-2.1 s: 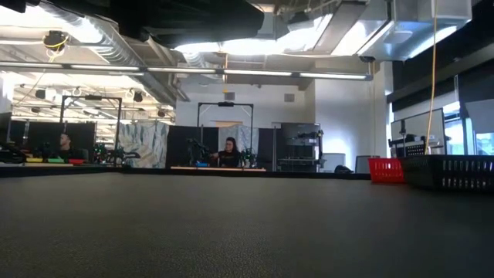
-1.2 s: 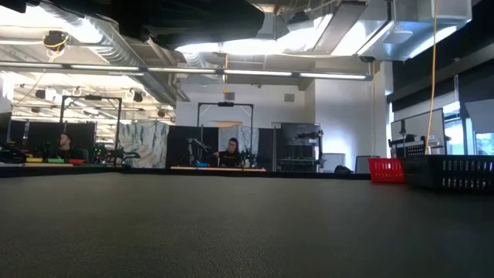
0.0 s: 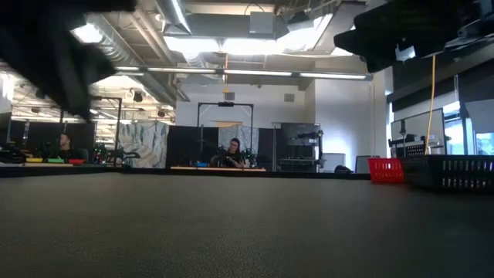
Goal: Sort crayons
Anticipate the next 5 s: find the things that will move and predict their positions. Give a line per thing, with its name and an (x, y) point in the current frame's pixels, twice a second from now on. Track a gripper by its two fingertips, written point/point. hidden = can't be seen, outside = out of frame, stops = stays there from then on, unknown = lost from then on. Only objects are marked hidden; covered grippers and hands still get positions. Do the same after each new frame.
red crayon: hidden hidden hidden hidden (86, 87) (207, 63) (255, 27) (253, 9) (282, 31) (311, 53) (338, 92)
left gripper: (90, 117)/(85, 120) outside outside outside (91, 82)/(85, 89) (217, 53)/(211, 64) (267, 9)/(262, 22) (259, 0)/(254, 3) (260, 4)/(254, 16) (261, 7)/(253, 28) (261, 9)/(252, 32)
right gripper: (334, 41)/(354, 21) (332, 65)/(353, 48) (331, 74)/(353, 59) (329, 72)/(350, 57) (325, 67)/(344, 50) (310, 57)/(335, 31) (278, 12)/(289, 0) (252, 0)/(256, 0) (275, 21)/(281, 19) (299, 42)/(305, 39) (325, 86)/(329, 83)

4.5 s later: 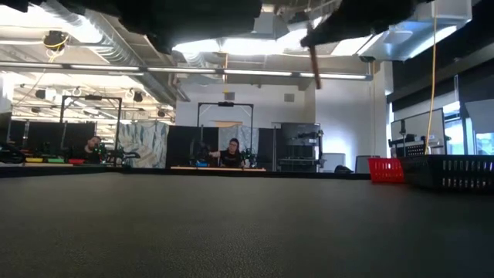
red crayon: (313, 55) (339, 95) (363, 119) (387, 151) hidden hidden hidden hidden hidden hidden hidden
left gripper: (261, 8)/(253, 29) (261, 9)/(252, 32) (260, 11)/(252, 34) (260, 11)/(252, 34) (261, 12)/(252, 35) (255, 25)/(247, 46) (215, 46)/(212, 59) outside outside outside outside
right gripper: (300, 43)/(306, 40) (326, 89)/(331, 87) (353, 116)/(357, 113) (376, 148)/(381, 144) (377, 152)/(389, 143) (323, 109)/(328, 112) (328, 58)/(340, 42) (332, 63)/(348, 49) stops

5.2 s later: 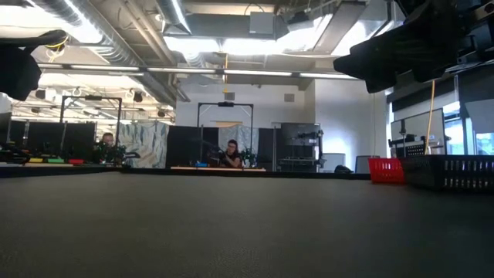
black crayon: hidden hidden (159, 60) (244, 45) (286, 50) (313, 61) (340, 73) hidden hidden hidden hidden
left gripper: outside outside (159, 33)/(149, 47) (263, 4)/(255, 10) (274, 1)/(267, 9) (265, 1)/(258, 15) (256, 2)/(250, 22) (258, 3)/(251, 23) (260, 4)/(253, 24) (230, 17)/(222, 31) (191, 32)/(182, 39)
right gripper: (333, 64)/(350, 49) (334, 67)/(353, 52) (332, 69)/(357, 47) (303, 69)/(328, 49) (304, 73)/(324, 58) (315, 77)/(328, 68) (326, 82)/(333, 79) (374, 119)/(380, 118) (421, 157)/(427, 158) (380, 120)/(388, 116) (316, 64)/(328, 53)

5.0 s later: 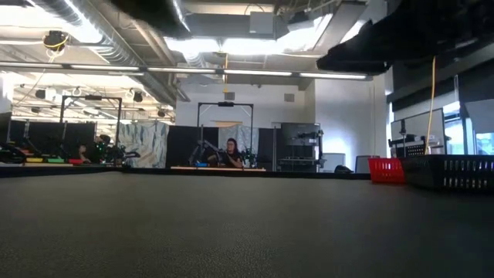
red crayon: hidden hidden hidden hidden hidden hidden hidden hidden (212, 53) (217, 48) (247, 50)
left gripper: (191, 32)/(182, 39) outside outside outside outside outside outside outside (226, 20)/(220, 35) (230, 15)/(225, 31) (216, 13)/(211, 34)
right gripper: (316, 64)/(328, 53) (316, 73)/(322, 69) (316, 74)/(322, 69) (316, 74)/(322, 69) (316, 74)/(322, 69) (312, 75)/(317, 69) (291, 80)/(295, 67) (271, 86)/(273, 65) (244, 83)/(244, 61) (196, 59)/(194, 50) (230, 62)/(232, 56)

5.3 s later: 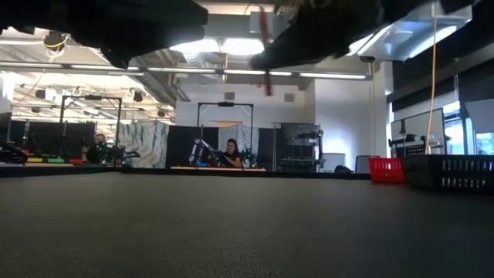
red crayon: (266, 51) (316, 57) (341, 74) (358, 102) (373, 124) (388, 145) (392, 150) hidden hidden hidden hidden
left gripper: (208, 12)/(203, 36) (207, 18)/(203, 40) (207, 18)/(203, 41) (207, 15)/(204, 39) (207, 15)/(204, 39) (207, 15)/(204, 39) (207, 15)/(204, 39) (208, 15)/(205, 40) (218, 28)/(214, 51) (208, 54)/(204, 74) (157, 65)/(152, 81)
right gripper: (250, 64)/(254, 59) (305, 68)/(310, 66) (334, 83)/(339, 82) (354, 110)/(358, 108) (368, 130)/(372, 128) (381, 148)/(386, 146) (384, 153)/(388, 151) (381, 157)/(394, 147) (354, 130)/(360, 128) (314, 74)/(320, 72) (307, 60)/(316, 51)

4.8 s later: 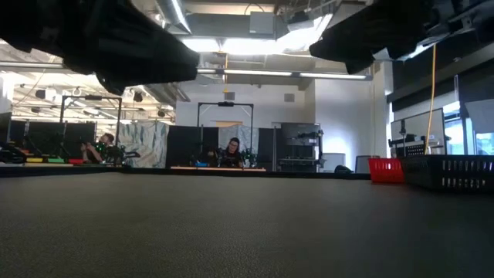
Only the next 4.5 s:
left gripper: (199, 56)/(195, 76) (94, 80)/(88, 88) outside outside outside outside outside outside outside outside
right gripper: (310, 49)/(320, 37) (304, 76)/(310, 73) (308, 89)/(313, 87) (310, 94)/(315, 92) (309, 92)/(314, 90) (309, 91)/(314, 90) (309, 91)/(314, 89) (309, 90)/(314, 89) (305, 85)/(310, 82) (298, 75)/(304, 70)

